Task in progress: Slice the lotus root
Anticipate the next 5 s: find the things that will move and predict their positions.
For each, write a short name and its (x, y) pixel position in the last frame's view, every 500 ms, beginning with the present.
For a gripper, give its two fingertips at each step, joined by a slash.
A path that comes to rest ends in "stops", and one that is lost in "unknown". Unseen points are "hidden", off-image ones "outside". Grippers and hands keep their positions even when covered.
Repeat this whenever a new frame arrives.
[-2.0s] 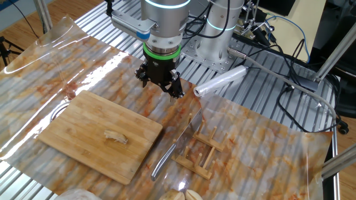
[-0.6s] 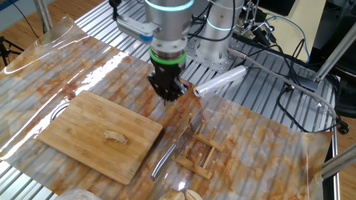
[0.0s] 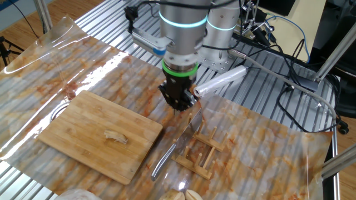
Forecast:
gripper: (177, 114)/(177, 114) (183, 118)/(183, 118) (184, 118)/(184, 118) (184, 118)/(184, 118) (185, 118)/(185, 118) (186, 119)/(185, 118) (191, 128)/(182, 122) (192, 134)/(182, 128) (192, 139)/(182, 133) (190, 143)/(181, 137) (189, 146)/(180, 140)

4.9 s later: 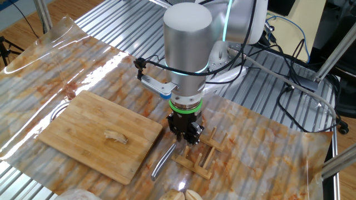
steel cleaver: (180, 141) (180, 141) (180, 141) (180, 142) (183, 138) (183, 132) (179, 126) (170, 123) (157, 123) (141, 124) (127, 123)
gripper: (190, 146)/(180, 140) (189, 147)/(180, 142) (189, 147)/(180, 142) (185, 145)/(184, 145) (187, 144)/(187, 144) (190, 140)/(189, 140) (189, 132)/(188, 131) (182, 127)/(181, 126) (165, 125)/(165, 124) (151, 126)/(150, 126) (135, 126)/(134, 126)

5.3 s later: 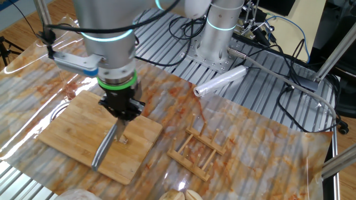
steel cleaver: (119, 122) (112, 122) (112, 123) (115, 129) (122, 139) (124, 145) (124, 147) (125, 147) (122, 148) (116, 146) (114, 141)
gripper: (125, 123)/(125, 123) (118, 126)/(118, 125) (118, 126)/(118, 126) (120, 132)/(119, 132) (128, 141)/(127, 141) (130, 147)/(129, 147) (130, 149)/(130, 148) (130, 149)/(130, 149) (128, 149)/(127, 148) (122, 146)/(121, 146) (121, 140)/(121, 140)

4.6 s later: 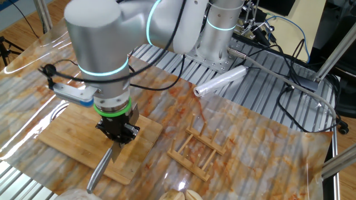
steel cleaver: (115, 146) (113, 140) (115, 137) (115, 139) (113, 138) (109, 131) (110, 132) (112, 133) (114, 134) (116, 134) (117, 139)
gripper: (122, 145)/(121, 144) (120, 140)/(120, 140) (120, 138)/(120, 138) (120, 138)/(120, 138) (119, 138)/(119, 138) (116, 133)/(116, 133) (116, 134)/(116, 133) (119, 136)/(118, 136) (120, 136)/(119, 136) (121, 136)/(121, 136) (123, 141)/(122, 140)

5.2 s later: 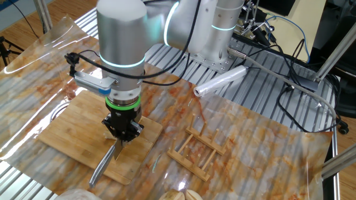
steel cleaver: (118, 143) (117, 143) (116, 139) (115, 135) (116, 133) (120, 137) (119, 137) (118, 133) (115, 127) (115, 128) (117, 133)
gripper: (123, 143)/(123, 143) (123, 144)/(123, 144) (123, 138)/(123, 137) (121, 133)/(120, 133) (121, 133)/(120, 133) (124, 139)/(124, 139) (125, 139)/(125, 139) (124, 131)/(124, 131) (121, 128)/(121, 128) (121, 130)/(121, 130) (122, 135)/(121, 135)

